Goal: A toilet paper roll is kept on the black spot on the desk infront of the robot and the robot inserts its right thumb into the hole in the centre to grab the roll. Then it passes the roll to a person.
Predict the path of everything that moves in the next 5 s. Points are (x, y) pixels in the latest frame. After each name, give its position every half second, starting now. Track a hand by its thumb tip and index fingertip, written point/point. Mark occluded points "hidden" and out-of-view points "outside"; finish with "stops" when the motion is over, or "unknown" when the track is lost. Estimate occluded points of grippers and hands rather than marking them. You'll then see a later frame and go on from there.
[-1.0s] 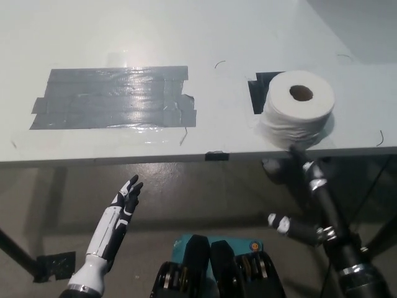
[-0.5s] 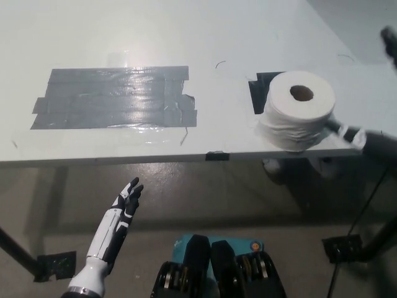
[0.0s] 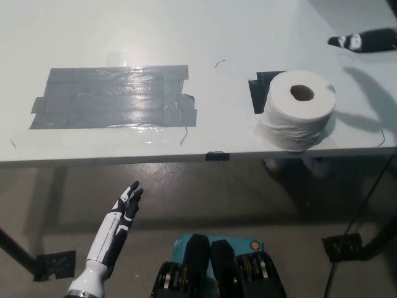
white toilet paper roll: (298, 110) (298, 110) (298, 110) (298, 110) (298, 110) (298, 110) (298, 110) (298, 110) (293, 108) (291, 99) (298, 87)
left robot hand: (138, 195)/(137, 181) (138, 194)/(138, 180) (139, 194)/(140, 170) (141, 193)/(142, 169) (141, 191)/(143, 167) (142, 189)/(145, 165) (143, 188)/(145, 164) (143, 185)/(146, 161) (143, 182)/(146, 159) (144, 180)/(146, 157) (144, 177)/(146, 154)
right robot hand: (328, 42)/(378, 0) (306, 65)/(304, 14) (298, 77)/(287, 35) (307, 84)/(292, 43) (310, 90)/(295, 51) (307, 95)/(291, 58) (304, 97)/(288, 62) (303, 100)/(286, 69) (296, 98)/(283, 65) (294, 87)/(298, 58) (306, 78)/(319, 61)

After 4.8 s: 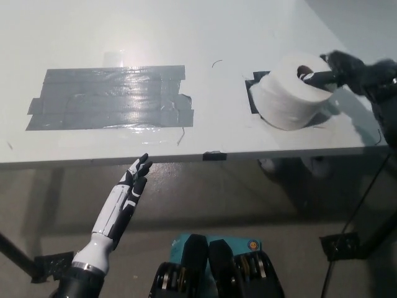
white toilet paper roll: (293, 91) (305, 80) (298, 62) (296, 50) (297, 43) (292, 29) (273, 42) (252, 59) (242, 47) hidden hidden
left robot hand: (144, 178)/(146, 154) (144, 177)/(146, 154) (145, 171)/(147, 147) (147, 160)/(150, 137) (148, 155)/(151, 132) (154, 153)/(152, 128) (160, 153)/(153, 126) (164, 154)/(153, 127) (169, 151)/(155, 121) (172, 152)/(157, 121) (169, 149)/(157, 122)
right robot hand: (300, 77)/(321, 57) (316, 79)/(315, 67) (304, 68)/(295, 73) (298, 58)/(282, 73) (300, 53)/(282, 68) (298, 41)/(290, 50) (285, 52)/(291, 47) (268, 62)/(286, 42) (257, 56)/(271, 16) (262, 38)/(289, 2) (265, 78)/(290, 0)
human hand: outside outside outside outside (205, 39)/(220, 94) (204, 54)/(223, 111) (205, 55)/(224, 116) (207, 36)/(229, 113) (202, 26)/(220, 98) outside outside

